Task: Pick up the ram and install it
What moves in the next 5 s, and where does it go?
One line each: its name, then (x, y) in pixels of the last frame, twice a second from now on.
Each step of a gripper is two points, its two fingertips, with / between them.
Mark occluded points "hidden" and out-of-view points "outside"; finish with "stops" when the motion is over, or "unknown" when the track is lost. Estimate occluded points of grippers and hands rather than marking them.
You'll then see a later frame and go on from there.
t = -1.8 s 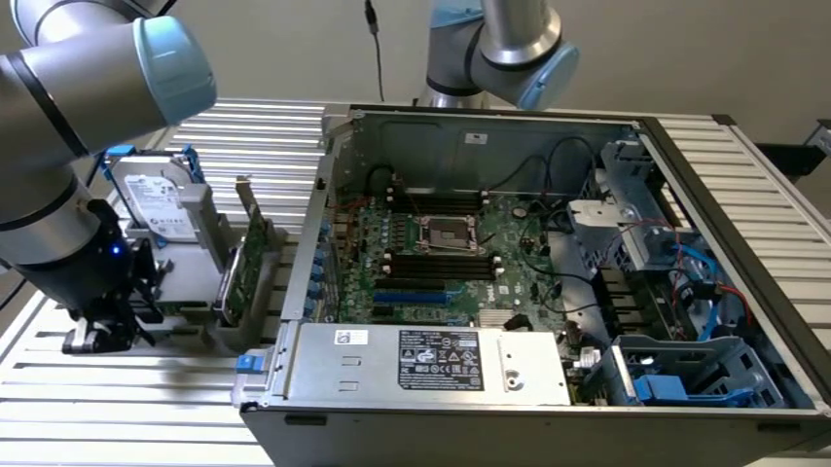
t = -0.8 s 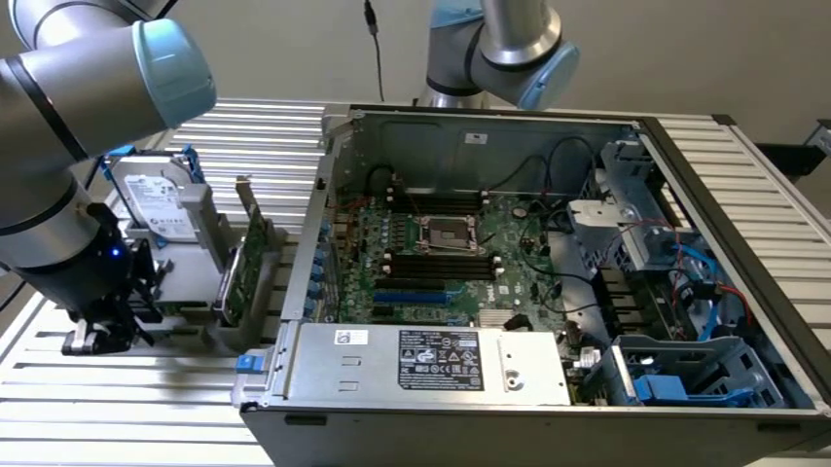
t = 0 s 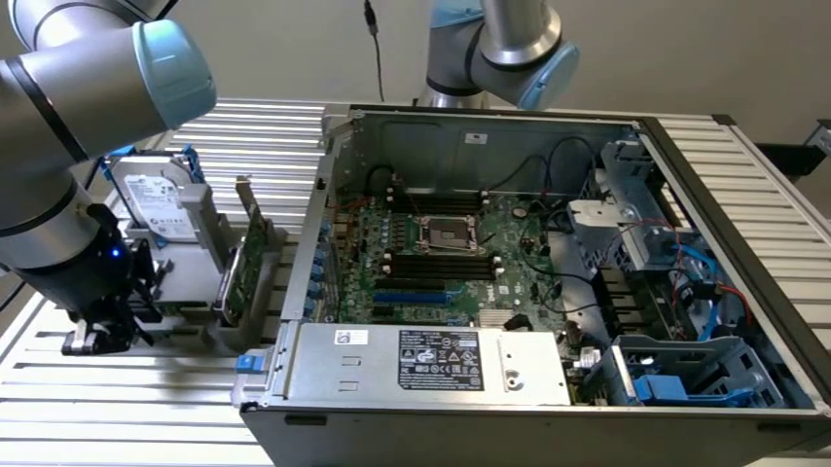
green RAM stick: (143, 333) (143, 333) (143, 333) (143, 333) (143, 333) (143, 333) (143, 333) (139, 330) (136, 326) (131, 322) (123, 315)
gripper: (150, 324)/(142, 346) (150, 324)/(142, 346) (150, 324)/(142, 346) (148, 329)/(144, 341) (147, 332)/(145, 338) (146, 334)/(145, 336) (146, 334)/(145, 336) (146, 334)/(145, 336) (143, 329)/(142, 332) (138, 322)/(137, 324) (133, 314)/(133, 316)

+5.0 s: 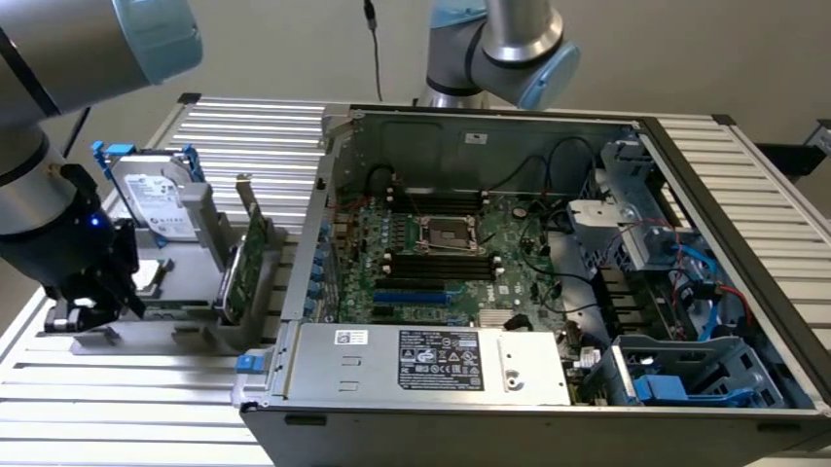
green RAM stick: (123, 315) (131, 310) (133, 304) (132, 296) (134, 289) (142, 281) (154, 271) (169, 260) (184, 249) (193, 235) (207, 222)
gripper: (133, 314)/(133, 316) (142, 307)/(141, 309) (145, 300)/(144, 302) (146, 292)/(145, 295) (149, 285)/(148, 288) (158, 278)/(157, 280) (174, 269)/(173, 272) (192, 259)/(191, 261) (198, 243)/(197, 246) (205, 226)/(204, 229) (225, 216)/(224, 219)

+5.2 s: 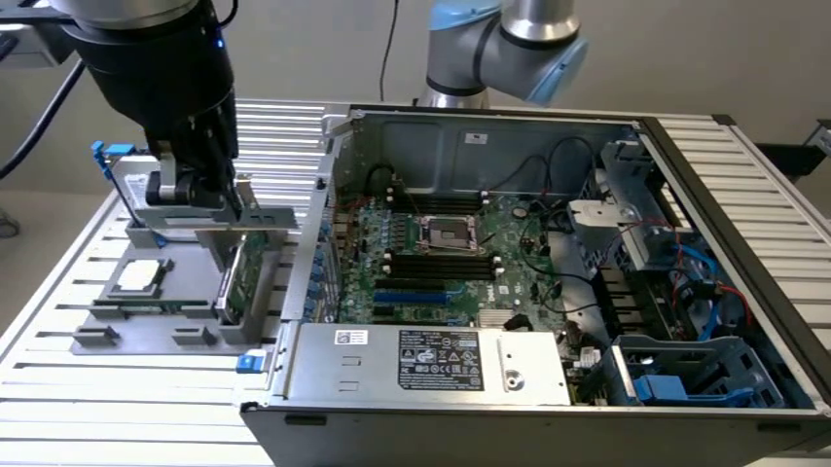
green RAM stick: (216, 218) (241, 214) (264, 213) (291, 212) (319, 212) (347, 212) (374, 211) (399, 209) (419, 207) (435, 206) (447, 202)
gripper: (235, 212)/(234, 215) (261, 207)/(260, 210) (287, 206)/(287, 209) (314, 207)/(314, 209) (340, 207)/(340, 210) (366, 207)/(366, 210) (392, 207)/(392, 209) (416, 206)/(416, 208) (433, 202)/(434, 204) (450, 201)/(450, 203) (458, 199)/(459, 201)

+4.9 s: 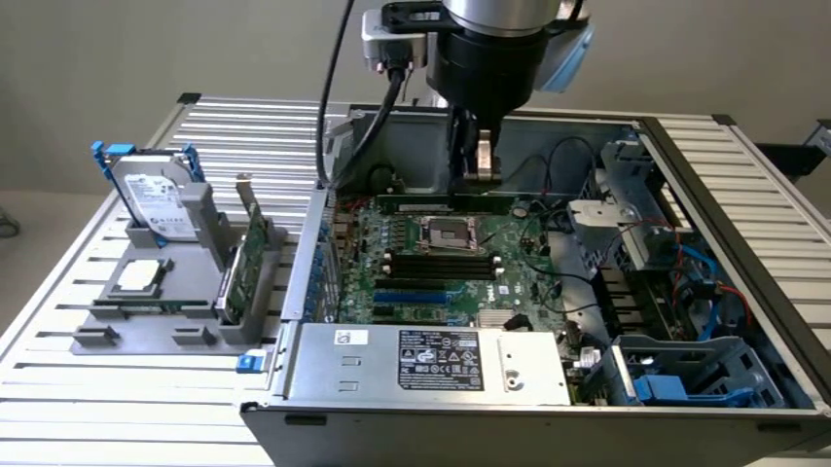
green RAM stick: (447, 204) (447, 194) (447, 186) (447, 178) stops
gripper: (458, 200)/(458, 202) (458, 190)/(459, 192) (457, 180)/(458, 182) (457, 173)/(457, 175) stops

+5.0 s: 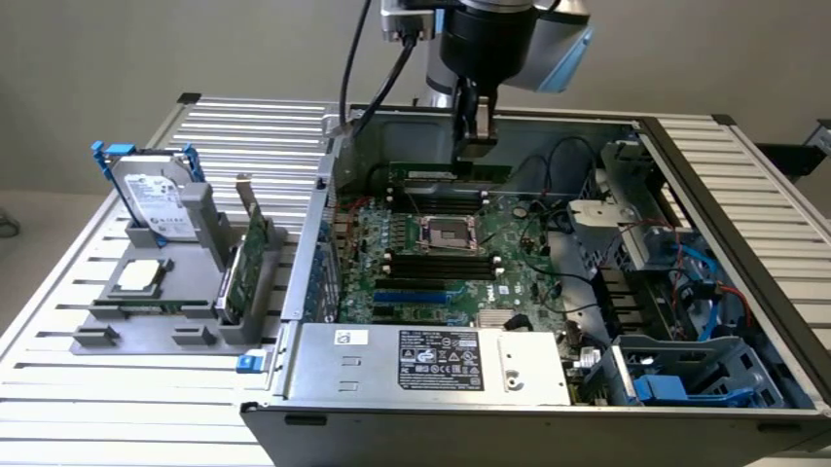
green RAM stick: (451, 173) (445, 177) (442, 185) (441, 198) (444, 207) (447, 214) (447, 220) (448, 225) (449, 229) stops
gripper: (460, 168)/(460, 170) (454, 173)/(454, 175) (452, 179)/(452, 181) (452, 194)/(452, 196) (453, 204)/(453, 206) (457, 210)/(457, 212) (458, 216)/(458, 218) (458, 221)/(458, 223) (458, 226)/(459, 227) stops

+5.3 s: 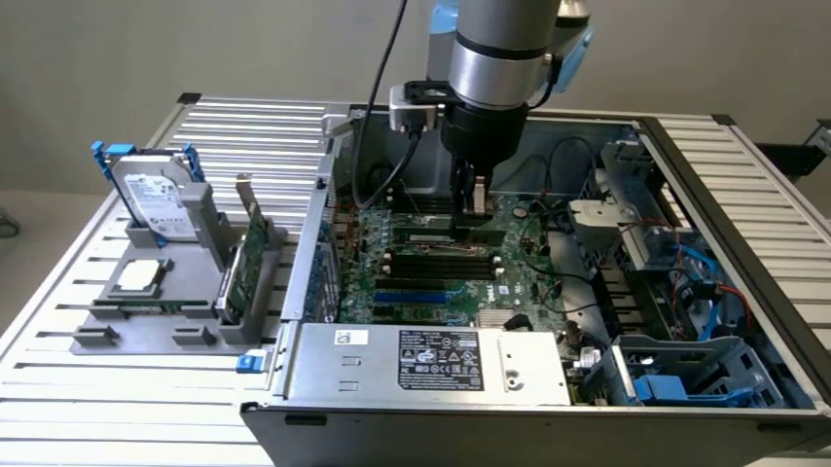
green RAM stick: (449, 237) (449, 240) (448, 243) (449, 247) (449, 251) stops
gripper: (458, 232)/(458, 234) (457, 235)/(457, 237) (456, 239)/(456, 240) (459, 243)/(459, 245) (459, 248)/(459, 249) stops

